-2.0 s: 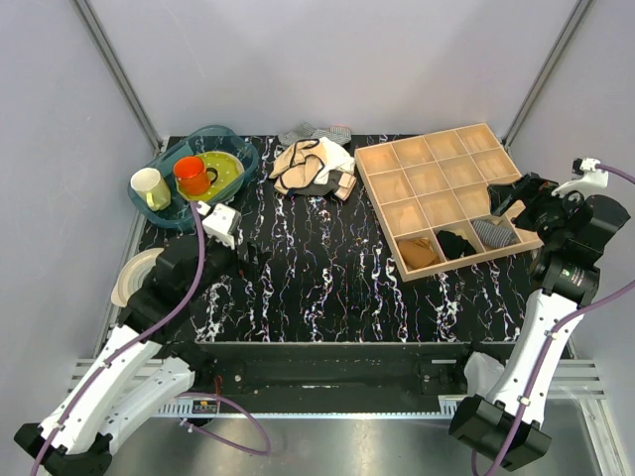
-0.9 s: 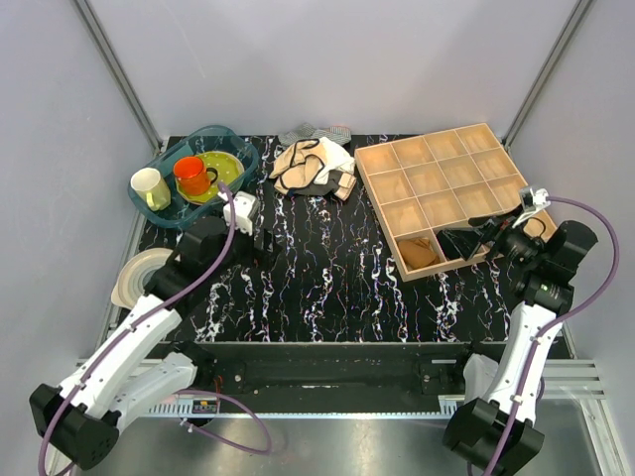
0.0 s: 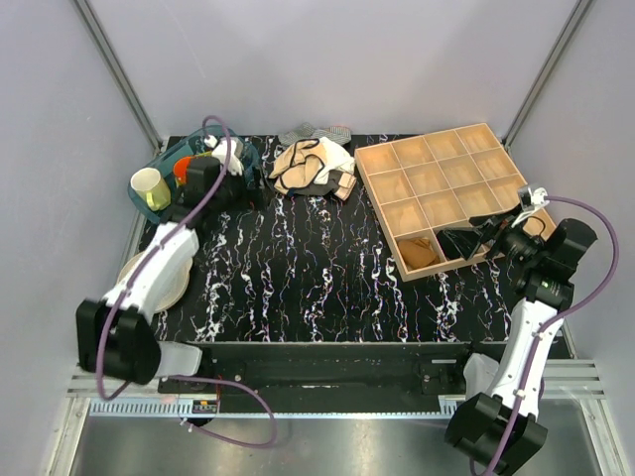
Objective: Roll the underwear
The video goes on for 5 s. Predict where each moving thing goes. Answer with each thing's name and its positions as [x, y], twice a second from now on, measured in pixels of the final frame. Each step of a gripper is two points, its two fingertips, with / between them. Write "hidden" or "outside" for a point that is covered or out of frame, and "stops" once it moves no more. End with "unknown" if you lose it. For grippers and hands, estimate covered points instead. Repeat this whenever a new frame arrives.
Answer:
beige underwear with navy trim: [300, 166] [300, 166] [300, 166] [300, 165] [290, 163] [285, 191] [303, 254] [317, 304] [316, 306] [316, 304] [316, 269]
left gripper: [271, 185]/[265, 210] [278, 152]/[274, 173] [289, 164]/[284, 177] [284, 175]/[281, 178] [276, 157]/[273, 160] [274, 180]/[272, 183] [283, 265]/[280, 268] [289, 330]/[286, 335] [284, 313]/[281, 329] [281, 302]/[278, 324] [285, 298]/[280, 311]
right gripper: [442, 231]/[467, 261] [442, 232]/[468, 260] [444, 232]/[470, 257] [444, 232]/[470, 256] [444, 232]/[470, 256] [434, 238]/[461, 259] [411, 252]/[439, 268] [381, 263]/[410, 275] [328, 264]/[350, 274] [300, 263]/[310, 269] [316, 216]/[328, 223]

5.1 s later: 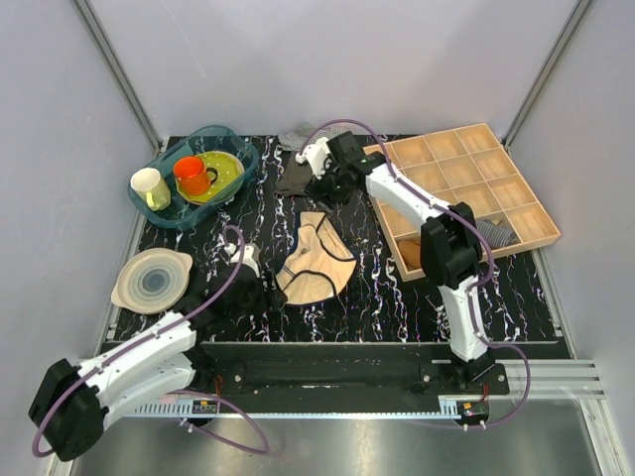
beige underwear with navy trim: [316, 262] [313, 262] [308, 262] [314, 274] [320, 287] stops
left gripper: [286, 297]/[281, 307] [272, 283]/[268, 298] [241, 248]/[237, 273] [252, 253]/[248, 278] [265, 259]/[259, 283] [275, 248]/[268, 270] [278, 241]/[270, 262] [276, 241]/[268, 262] [276, 241]/[268, 262] [277, 240]/[269, 261] [282, 237]/[271, 255]
right gripper: [319, 205]/[332, 212] [331, 276]/[352, 274] [314, 311]/[338, 306] [328, 316]/[354, 312] [343, 320]/[372, 318] [364, 284]/[392, 289] [368, 256]/[395, 263] [360, 246]/[385, 251] [357, 243]/[381, 247] [356, 244]/[382, 247] [351, 242]/[376, 243]

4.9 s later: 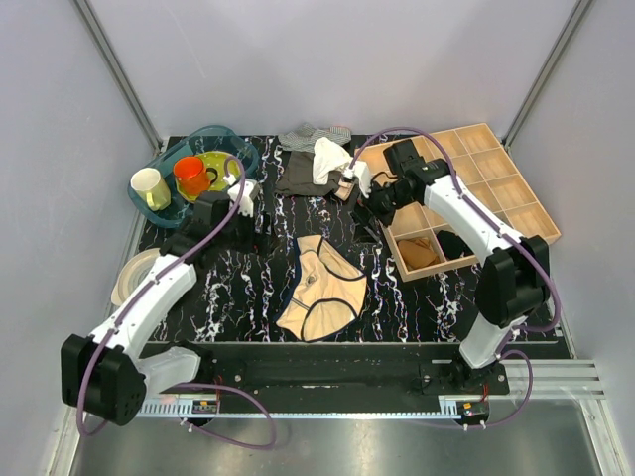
beige underwear with navy trim: [321, 290] [321, 290] [321, 290] [321, 289] [318, 283] [315, 277] [315, 277] [315, 277] [315, 278] [315, 275] [313, 269]
left gripper: [280, 238]/[269, 258] [290, 235]/[277, 246] [299, 233]/[286, 237] [306, 241]/[298, 244] [304, 231]/[295, 234] [302, 221]/[292, 225] [287, 269]/[279, 277] [277, 297]/[271, 306] stops
right gripper: [354, 240]/[380, 243] [343, 246]/[365, 245] [332, 252]/[352, 246] [332, 252]/[351, 245] [335, 238]/[351, 234] [338, 225]/[350, 222] [346, 232]/[361, 237] [352, 240]/[367, 248] [356, 247]/[369, 255] [356, 247]/[369, 251] [353, 242]/[366, 242]

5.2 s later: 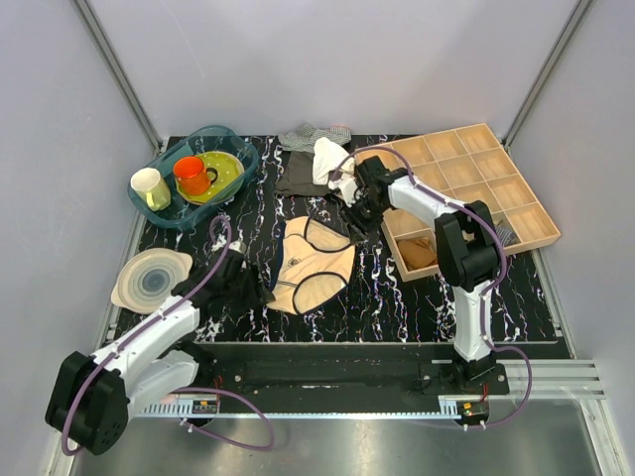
left gripper: [274, 297]/[269, 302] [287, 255]/[278, 260] [296, 222]/[285, 228] [294, 219]/[284, 223] [292, 221]/[287, 224] [290, 220]/[286, 223] [290, 220]/[285, 223] [289, 222]/[284, 225] [286, 230]/[282, 233] [285, 243]/[281, 246] [286, 251]/[281, 259]
right gripper: [352, 239]/[365, 238] [343, 238]/[365, 237] [336, 239]/[365, 238] [339, 243]/[367, 241] [339, 243]/[366, 240] [334, 238]/[359, 234] [321, 218]/[341, 216] [307, 225]/[328, 220] [309, 233]/[329, 227] [311, 241]/[328, 235] [312, 246]/[327, 240]

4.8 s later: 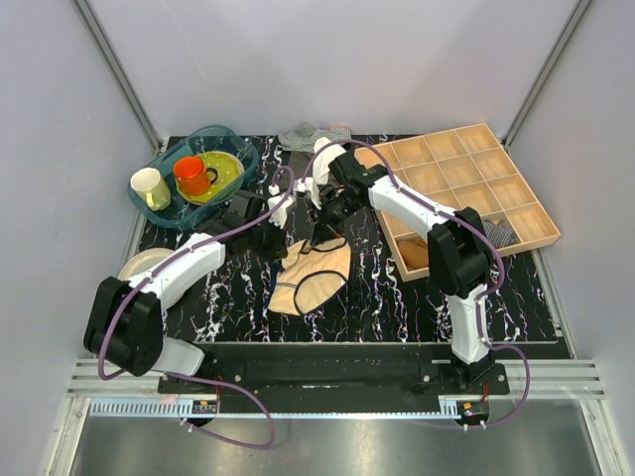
beige underwear with navy trim: [312, 276] [312, 276] [312, 276] [312, 276] [311, 271] [308, 251] [308, 252] [308, 261] [306, 271] [303, 279] [302, 284]
left gripper: [287, 255]/[283, 258] [285, 245]/[277, 260] [286, 254]/[281, 266] [290, 257]/[286, 263] [286, 244]/[283, 248] [279, 206]/[276, 210] [279, 206]/[276, 210] [276, 227]/[273, 231] [274, 250]/[271, 254] [273, 268]/[270, 272] [271, 274]/[268, 278]
right gripper: [312, 245]/[326, 239] [314, 247]/[327, 241] [314, 247]/[327, 241] [313, 246]/[327, 240] [310, 236]/[324, 231] [305, 208]/[316, 205] [306, 216]/[318, 213] [307, 237]/[318, 233] [303, 256]/[314, 252] [305, 276]/[314, 271] [306, 283]/[315, 278]

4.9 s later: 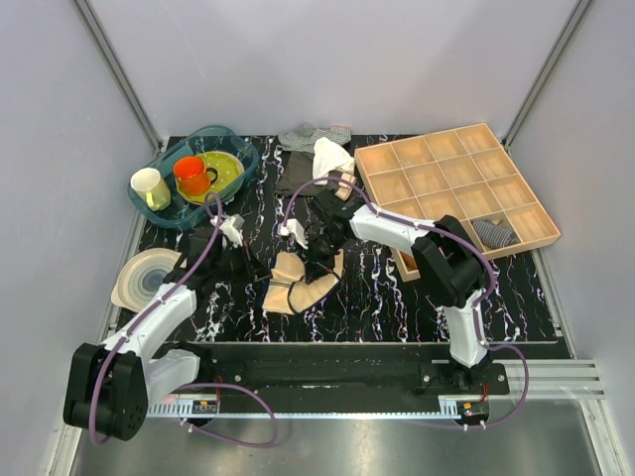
beige underwear with navy trim: [303, 283] [302, 290] [302, 301] [305, 307] [307, 308] [306, 308] [305, 307] [305, 306] [308, 294] [314, 270] [321, 251]
left gripper: [272, 274]/[269, 278] [270, 279]/[267, 283] [271, 294]/[266, 301] [284, 288]/[277, 294] [294, 294]/[282, 297] [282, 307]/[275, 310] [276, 306]/[271, 310] [279, 293]/[275, 297] [287, 278]/[282, 282] [296, 261]/[292, 264] [284, 230]/[276, 239]
right gripper: [307, 283]/[316, 278] [306, 291]/[317, 284] [310, 315]/[326, 302] [322, 306]/[343, 292] [328, 288]/[349, 278] [340, 285]/[359, 283] [341, 287]/[355, 285] [337, 288]/[347, 283] [339, 277]/[348, 272] [344, 253]/[351, 249] [346, 233]/[358, 228]

